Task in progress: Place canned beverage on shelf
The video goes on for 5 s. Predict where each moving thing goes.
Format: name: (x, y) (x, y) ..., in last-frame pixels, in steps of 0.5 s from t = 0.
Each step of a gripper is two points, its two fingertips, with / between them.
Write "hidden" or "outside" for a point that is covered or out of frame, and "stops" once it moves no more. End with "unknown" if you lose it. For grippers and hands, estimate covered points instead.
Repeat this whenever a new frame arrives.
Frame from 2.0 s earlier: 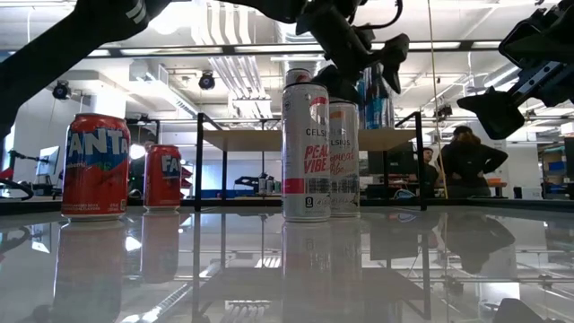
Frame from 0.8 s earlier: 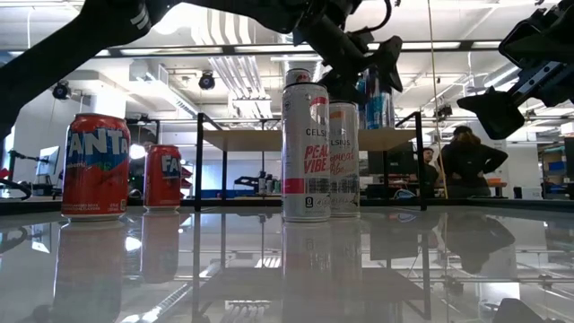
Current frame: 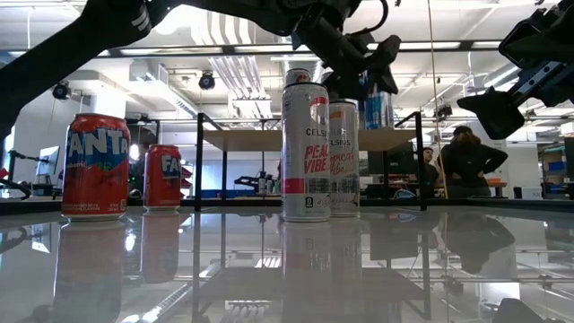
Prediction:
robot's left gripper: (377, 99)/(395, 91) (372, 96)/(393, 89) (364, 92)/(385, 85) (359, 95)/(381, 87) (355, 97)/(381, 89) (360, 102)/(394, 92) (361, 107)/(394, 97) (365, 109)/(394, 99) (365, 109)/(388, 101) (364, 109)/(383, 101) (368, 99)/(388, 92)

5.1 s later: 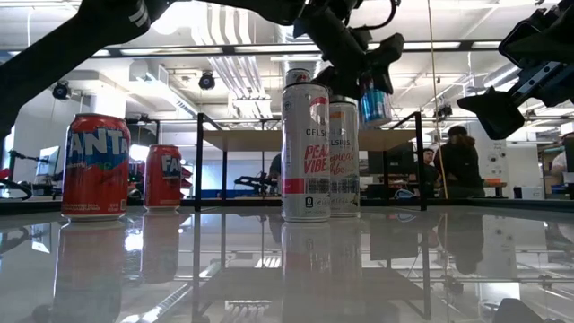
robot's left gripper: (369, 97)/(390, 90) (372, 96)/(393, 88) (374, 96)/(395, 89) (375, 98)/(395, 91) (374, 99)/(398, 91) (371, 104)/(398, 95) (349, 114)/(376, 106) (350, 118)/(377, 109) (294, 86)/(323, 73) (282, 63)/(317, 44) (304, 84)/(347, 66)

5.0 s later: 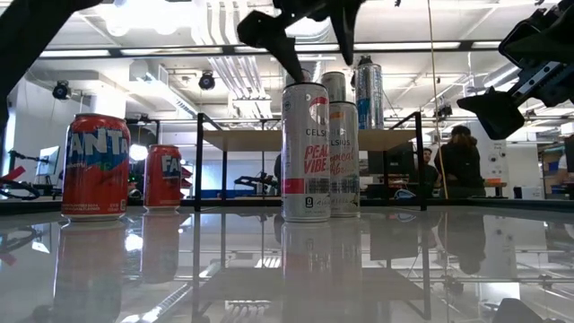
Celsius Tropical Vibe can: (341, 160) (341, 160) (341, 160) (336, 160) (338, 152) (331, 131) (315, 105) (300, 79) (281, 78) (262, 82) (262, 89)
robot's left gripper: (304, 84)/(347, 66) (317, 92)/(368, 72) (316, 123)/(366, 113) (317, 124)/(352, 119) (322, 117)/(351, 111) (321, 99)/(349, 90) (305, 76)/(331, 66) (285, 53)/(309, 41) (266, 39)/(284, 29) (247, 58)/(265, 52) (253, 71)/(274, 66)

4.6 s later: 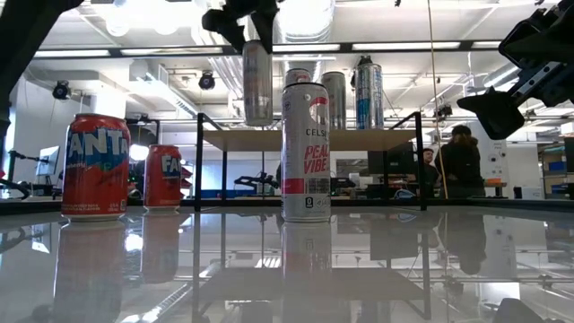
robot's left gripper: (250, 61)/(268, 55) (252, 72)/(274, 66) (249, 72)/(274, 67) (248, 72)/(279, 65) (241, 61)/(279, 60) (237, 78)/(277, 79) (237, 87)/(277, 88) (239, 90)/(279, 90) (235, 91)/(274, 92) (235, 90)/(270, 91) (244, 88)/(267, 89)

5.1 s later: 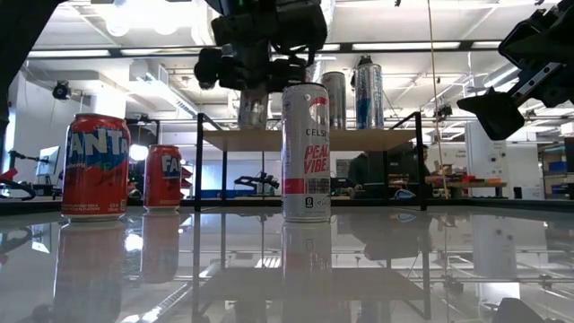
Celsius Tropical Vibe can: (256, 92) (277, 92) (293, 92) (311, 92) (331, 92) stops
robot's left gripper: (245, 86)/(269, 88) (268, 85)/(293, 86) (283, 90)/(307, 89) (303, 90)/(328, 87) (324, 90)/(348, 87) (321, 91)/(346, 89) (316, 93)/(347, 90) (311, 85)/(346, 84) (314, 85)/(350, 81) (314, 78)/(352, 74) (298, 81)/(340, 74)

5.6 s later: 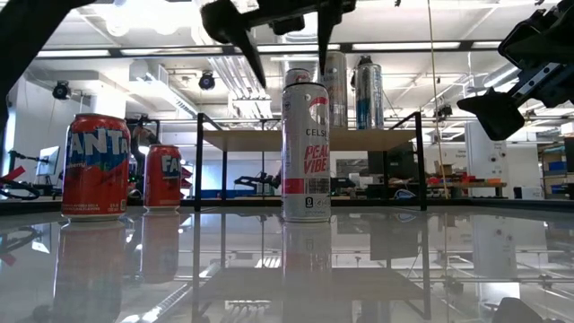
Celsius Peach Vibe can: (306, 153) (306, 153) (306, 153) (305, 153) (306, 140) (300, 124) (289, 96) (260, 93) (236, 120) (239, 148) (240, 155)
robot's left gripper: (267, 88)/(320, 76) (263, 86)/(320, 78) (283, 104)/(333, 102) (286, 125)/(335, 128) (287, 125)/(323, 127) (274, 96)/(310, 96) (267, 86)/(300, 77) (252, 59)/(275, 47) (210, 109)/(231, 103) (222, 131)/(244, 126) (225, 145)/(248, 140)

